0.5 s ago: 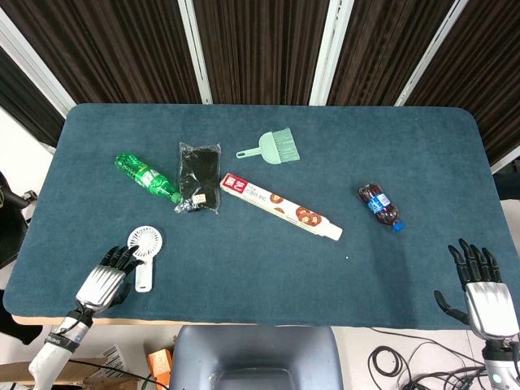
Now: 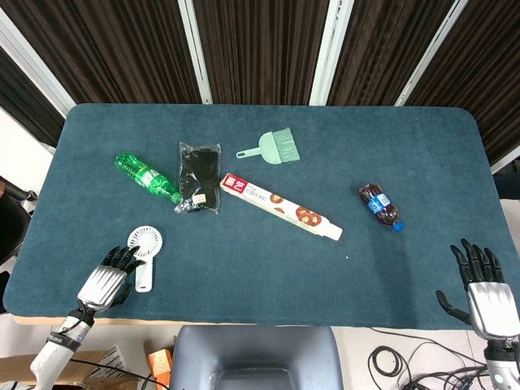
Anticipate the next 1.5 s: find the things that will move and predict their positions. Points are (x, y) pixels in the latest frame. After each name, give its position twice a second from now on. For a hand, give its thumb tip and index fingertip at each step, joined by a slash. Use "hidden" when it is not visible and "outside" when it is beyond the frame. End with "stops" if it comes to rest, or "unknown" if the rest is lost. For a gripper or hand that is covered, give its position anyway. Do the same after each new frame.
left robot hand: (130, 284)/(145, 262) (130, 284)/(145, 261) (129, 282)/(144, 256) (125, 274)/(138, 241)

